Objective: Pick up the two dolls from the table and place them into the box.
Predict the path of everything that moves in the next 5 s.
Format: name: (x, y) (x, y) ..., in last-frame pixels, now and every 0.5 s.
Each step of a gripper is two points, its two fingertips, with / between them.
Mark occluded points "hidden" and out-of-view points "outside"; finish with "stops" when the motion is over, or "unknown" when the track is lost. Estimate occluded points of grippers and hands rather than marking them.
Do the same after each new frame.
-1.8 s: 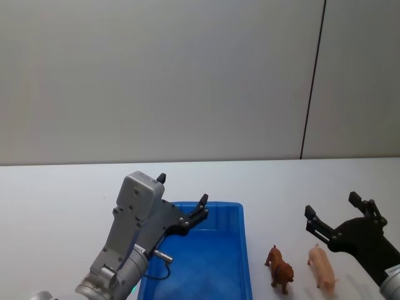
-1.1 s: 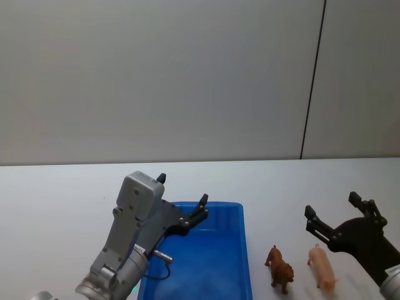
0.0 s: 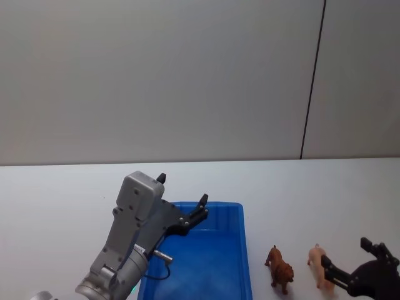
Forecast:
pink toy pig: (322, 269) (322, 269) (322, 269) (322, 264) (320, 250) (299, 220) (253, 215) (192, 265) (178, 271) stops
right gripper: (323, 256)/(363, 239) (317, 271)/(355, 255) (312, 277)/(343, 264) (313, 273)/(337, 264) (315, 258)/(333, 251) (295, 229)/(313, 220) (256, 217)/(273, 205) (222, 232)/(246, 210) (229, 236)/(260, 208) (256, 242)/(290, 218) (268, 263)/(302, 241)

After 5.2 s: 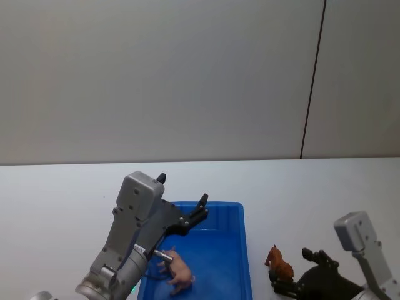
brown toy lion: (280, 269) (281, 266) (272, 243) (262, 220) (249, 206) (221, 226) (204, 238) stops
left gripper: (164, 174)/(206, 195) (164, 174)/(206, 195) (164, 174)/(206, 195) (164, 174)/(206, 195) (164, 174)/(206, 195) (164, 174)/(206, 195) (159, 177)/(202, 197) (147, 183)/(191, 203) (136, 190)/(180, 209) (111, 221)/(156, 237) (87, 251)/(132, 266)
right gripper: (271, 271)/(304, 250) (271, 269)/(294, 257) (262, 248)/(283, 235) (253, 226)/(272, 213) (244, 212)/(263, 197) (231, 226)/(258, 203) (232, 236)/(264, 208) (256, 239)/(288, 212) (279, 242)/(312, 216) (281, 242)/(314, 216) (283, 242)/(316, 216)

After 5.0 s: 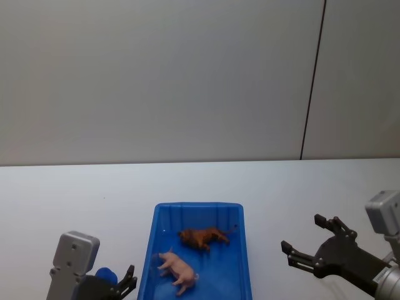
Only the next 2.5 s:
small blue toy: (104, 281) (104, 281) (103, 276) (102, 268) (123, 224) (178, 233)
left gripper: (87, 251)/(132, 266) (84, 262)/(129, 276) (87, 264)/(123, 274) (94, 259)/(115, 266) (115, 217)/(134, 225) (167, 196)/(191, 208)

